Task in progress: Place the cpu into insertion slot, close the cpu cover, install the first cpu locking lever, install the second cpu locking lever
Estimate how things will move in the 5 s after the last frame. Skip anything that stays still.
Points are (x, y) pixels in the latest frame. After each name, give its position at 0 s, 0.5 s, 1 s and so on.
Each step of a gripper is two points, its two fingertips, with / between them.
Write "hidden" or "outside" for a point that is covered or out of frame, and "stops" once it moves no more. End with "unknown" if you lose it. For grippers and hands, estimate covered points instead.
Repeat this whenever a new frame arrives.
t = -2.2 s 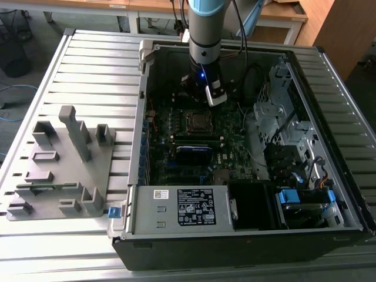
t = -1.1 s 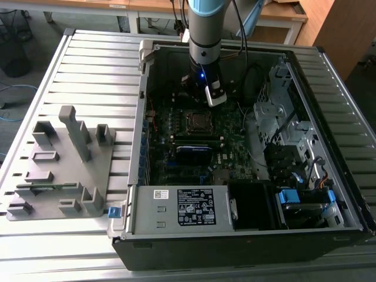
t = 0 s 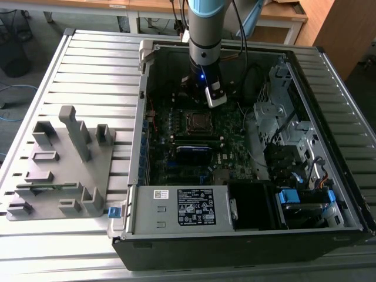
black robot gripper: (197, 104)/(200, 105) (197, 104)/(200, 105) (197, 104)/(200, 105) (197, 105)/(200, 105) (198, 105)/(201, 106) (199, 106)/(202, 106) (200, 105)/(202, 106) (200, 105)/(203, 106) (200, 107)/(203, 108) (200, 109)/(203, 109) (200, 112)/(203, 113)

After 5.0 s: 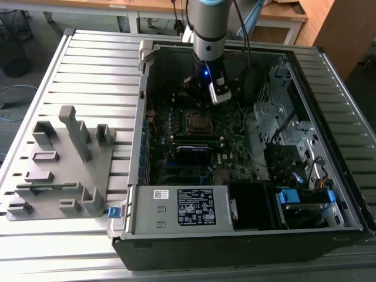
black robot gripper: (200, 112)/(203, 113) (200, 115)/(203, 116) (200, 116)/(203, 117) (200, 116)/(203, 117) (200, 117)/(203, 118) stops

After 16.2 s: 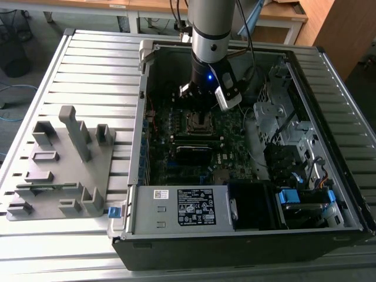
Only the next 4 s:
black robot gripper: (200, 123)/(203, 124) (199, 124)/(201, 125) (197, 125)/(200, 125) (195, 126)/(198, 127) (193, 129)/(196, 129) (193, 129)/(196, 130) (192, 131)/(195, 131) stops

